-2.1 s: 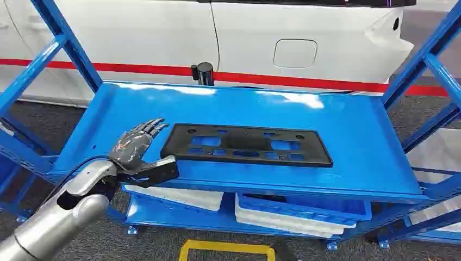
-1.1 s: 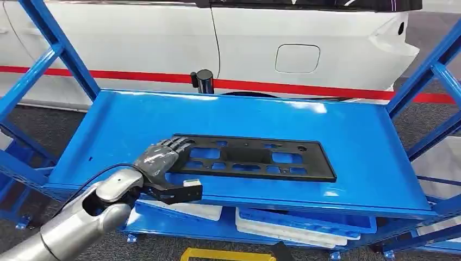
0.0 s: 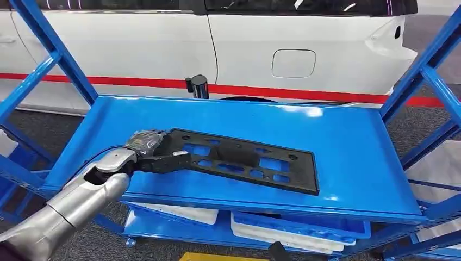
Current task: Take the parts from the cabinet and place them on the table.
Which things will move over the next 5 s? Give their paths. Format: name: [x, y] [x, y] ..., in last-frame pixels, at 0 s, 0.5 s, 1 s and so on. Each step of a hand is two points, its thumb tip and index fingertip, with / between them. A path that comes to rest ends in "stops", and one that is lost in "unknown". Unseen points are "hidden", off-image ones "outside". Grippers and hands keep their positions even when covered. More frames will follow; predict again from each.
black license plate holder: [234, 159] [231, 157] [229, 156] [229, 153] [234, 152] [232, 155] [231, 154] [228, 151] [225, 147] [208, 118] [153, 112]
left robot hand: [171, 160]/[169, 135] [171, 159]/[167, 134] [170, 158]/[164, 133] [169, 160]/[165, 131] [173, 168]/[174, 134] [180, 171]/[183, 136] [180, 168]/[185, 135] [179, 162]/[180, 135] [181, 157]/[177, 135] [179, 152]/[170, 135] [183, 171]/[175, 158]

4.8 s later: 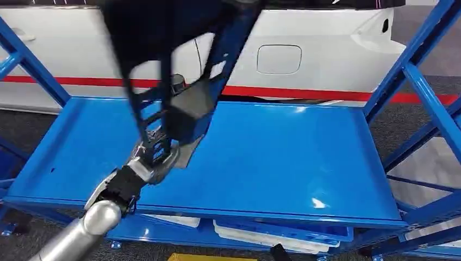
black license plate holder: [184, 83] [108, 155] [112, 177] [120, 156] [133, 139] [144, 132] [145, 130] [141, 129] [141, 128] [135, 126] [141, 128]
left robot hand: [175, 149]/[163, 136] [194, 203]/[194, 192] [198, 221]/[202, 213] [198, 223]/[204, 213] [199, 222]/[207, 211] [200, 220]/[209, 209] [200, 223]/[210, 213] stops

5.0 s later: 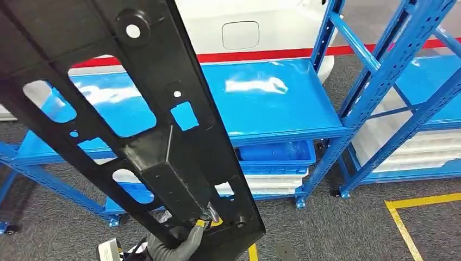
black license plate holder: [141, 128] [126, 130] [127, 127] [134, 127] [142, 129] [150, 131] [154, 132] [158, 133] [161, 134] [165, 135] [170, 136]
left robot hand: [200, 225]/[210, 215] [195, 226]/[204, 217] [198, 225]/[205, 216] [201, 225]/[208, 216] [204, 226]/[211, 218] [206, 227]/[213, 220] [208, 228]/[215, 221] [209, 229]/[217, 222] [211, 230]/[218, 223] [212, 231]/[219, 224] [213, 233]/[221, 226]

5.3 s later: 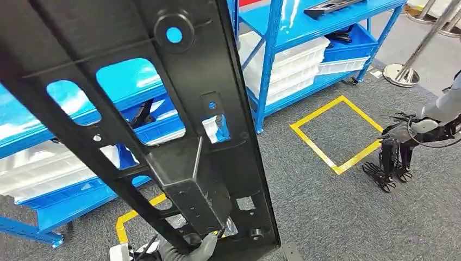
black license plate holder: [172, 137] [171, 136] [170, 135] [168, 134] [166, 133] [166, 133] [167, 135] [148, 132] [147, 129] [150, 127] [170, 129]
left robot hand: [213, 234]/[222, 226] [214, 233]/[223, 225] [215, 231]/[224, 225] [216, 230]/[224, 224] [216, 229]/[225, 223] [216, 229]/[225, 223] [214, 229]/[223, 223] [212, 226]/[220, 217] [211, 222]/[219, 212] [211, 219]/[219, 207] [215, 216]/[223, 206]

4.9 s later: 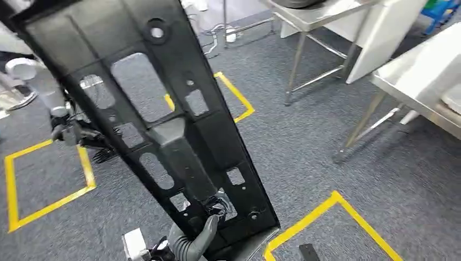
black license plate holder: [167, 130] [192, 130] [225, 137] [216, 137] [199, 137] [184, 136] [170, 137] [144, 161] [115, 191] [113, 190] [110, 190]
left robot hand: [215, 216]/[223, 206] [216, 218]/[225, 206] [216, 222]/[227, 210] [213, 224]/[225, 212] [211, 224]/[223, 213] [210, 222]/[223, 210] [209, 221]/[221, 209] [208, 218]/[221, 206] [208, 213]/[220, 204] [205, 212]/[219, 202] [202, 211]/[217, 200]

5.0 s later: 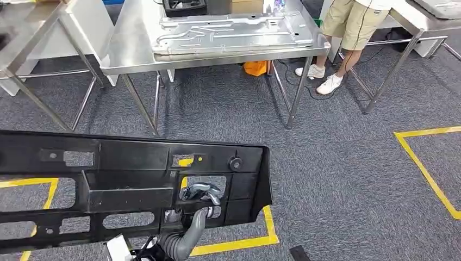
black license plate holder: [110, 190] [107, 190] [105, 190] [102, 191] [101, 192] [100, 191] [99, 190] [98, 190] stops
left robot hand: [202, 211]/[217, 200] [201, 210]/[215, 200] [199, 210]/[213, 200] [197, 210]/[212, 200] [197, 211]/[212, 201] [197, 210]/[212, 201] [197, 209]/[212, 200] [194, 211]/[210, 201] stops

